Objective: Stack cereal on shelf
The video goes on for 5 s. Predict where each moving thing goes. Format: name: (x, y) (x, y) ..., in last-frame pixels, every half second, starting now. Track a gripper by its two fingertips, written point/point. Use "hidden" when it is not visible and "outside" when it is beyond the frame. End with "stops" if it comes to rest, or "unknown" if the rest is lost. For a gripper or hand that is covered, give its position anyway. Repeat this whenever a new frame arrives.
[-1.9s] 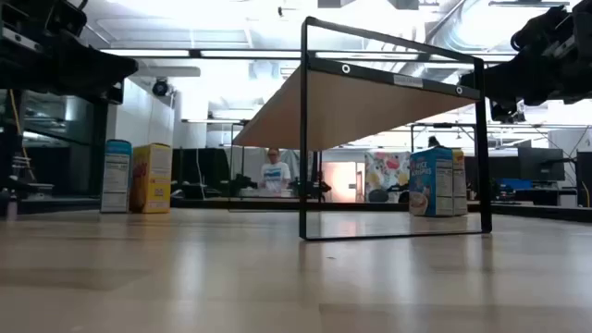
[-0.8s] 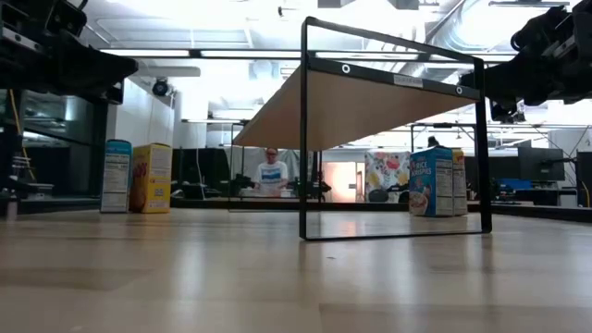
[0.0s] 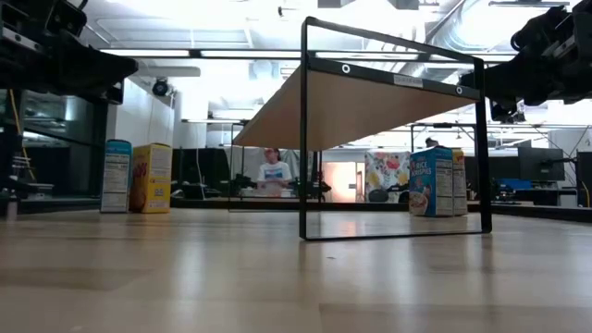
blue Rice Krispies box: (431, 181) (431, 181) (431, 181) (431, 181) (431, 181) (431, 181) (431, 181) (430, 181) (430, 181) (426, 166) (386, 90)
robot's right gripper: (459, 82)/(459, 82) (459, 82)/(459, 82) (459, 82)/(459, 82) (459, 82)/(459, 82) (464, 30)/(464, 30) (448, 0)/(448, 2) (422, 101)/(448, 105) (421, 153)/(446, 149) (415, 165)/(441, 161) (421, 167)/(437, 164) (388, 63)/(395, 67)

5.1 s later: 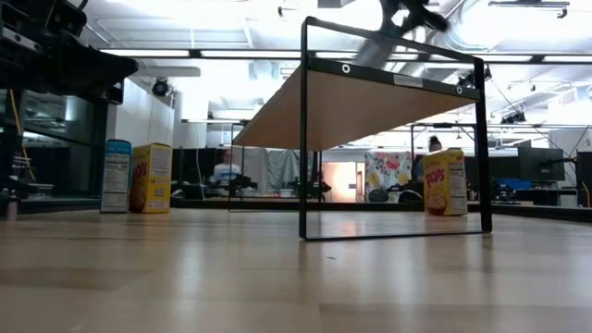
blue Rice Krispies box: (369, 63) (344, 68) (330, 87) hidden hidden hidden hidden hidden hidden hidden hidden
robot's left gripper: (137, 67)/(137, 67) (137, 67)/(137, 67) (137, 67)/(137, 67) (137, 67)/(137, 67) (137, 67)/(137, 67) (137, 67)/(137, 67) (137, 67)/(137, 67) (137, 67)/(137, 67) (137, 67)/(137, 67) (137, 67)/(137, 67) outside
robot's right gripper: (374, 42)/(382, 47) (340, 64)/(347, 66) (327, 87)/(340, 89) (315, 84)/(334, 88) (320, 87)/(336, 89) (315, 85)/(324, 87) (316, 85)/(324, 87) (310, 83)/(329, 87) (315, 63)/(332, 69) (370, 34)/(382, 37) (417, 36)/(429, 51)

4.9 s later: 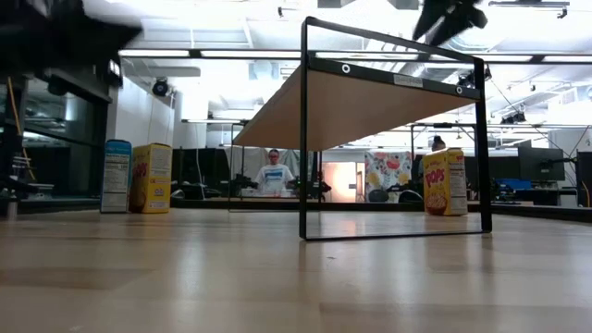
blue cereal box: (116, 176) (116, 176) (116, 176) (116, 176) (115, 176) (113, 176) (112, 176) (113, 167) (152, 61) (269, 51) (283, 77)
robot's left gripper: (142, 25)/(142, 25) (151, 1)/outside (131, 67)/(153, 47) (97, 116)/(132, 111) (101, 134)/(136, 136) (87, 153)/(125, 156) (98, 171)/(132, 170) (109, 159)/(126, 158) (146, 52)/(156, 43) (262, 46)/(269, 39) (282, 72)/(286, 67)
robot's right gripper: (414, 40)/(427, 50) (414, 17)/(422, 40) (402, 36)/(411, 57) (405, 41)/(414, 60) stops

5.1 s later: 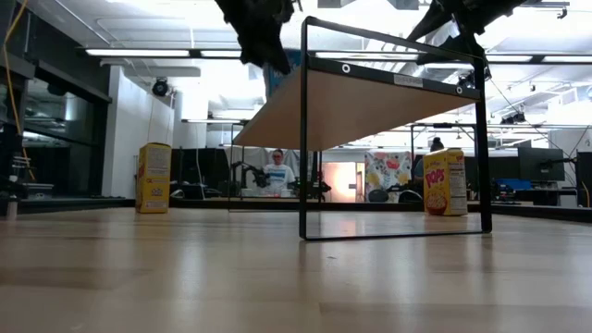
blue cereal box: (286, 82) (289, 90) (290, 92) stops
robot's left gripper: (284, 79)/(287, 74) (286, 85)/(290, 81) (286, 86)/(291, 79) (276, 70)/(282, 62) (265, 39)/(274, 27) (246, 16)/(250, 6) (284, 51)/(284, 51) (288, 98)/(288, 98) (272, 112)/(272, 112) (265, 116)/(265, 116) (249, 98)/(249, 98)

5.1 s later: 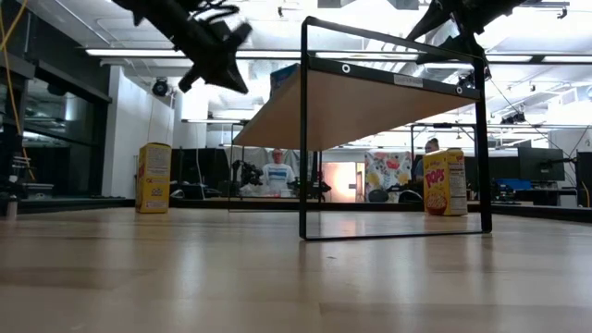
robot's left gripper: (248, 91)/(248, 91) (275, 101)/(275, 101) (269, 116)/(269, 116) (275, 111)/(275, 111) (271, 112)/(271, 112) (270, 117)/(270, 117) (241, 70)/(241, 70) (233, 53)/(233, 53) stops
robot's right gripper: (404, 42)/(414, 61) (404, 42)/(414, 61) (404, 41)/(414, 60) (400, 32)/(409, 52) (389, 23)/(396, 47) (362, 19)/(369, 46) (336, 45)/(337, 47) (306, 79)/(306, 79) (301, 99)/(301, 99) (301, 103)/(301, 103) (293, 94)/(293, 94)

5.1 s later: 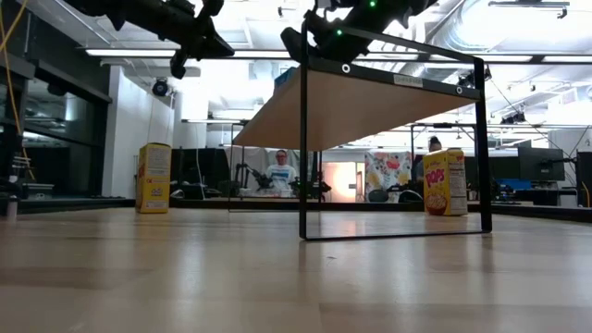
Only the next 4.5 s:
yellow Pops cereal box: (445, 182) (445, 182) (445, 182) (445, 182) (445, 182) (447, 181) (451, 178) (419, 77) (374, 47) (356, 62)
robot's left gripper: (233, 53)/(233, 53) (234, 52)/(234, 52) (220, 44)/(220, 44) (222, 50)/(222, 50) stops
robot's right gripper: (293, 93)/(293, 93) (291, 86)/(291, 86) (383, 57)/(383, 58) (422, 116)/(446, 125) (425, 162)/(454, 162) (430, 173)/(454, 171) (441, 159)/(454, 159) (423, 63)/(429, 69) (379, 17)/(386, 24) (350, 55)/(360, 59)

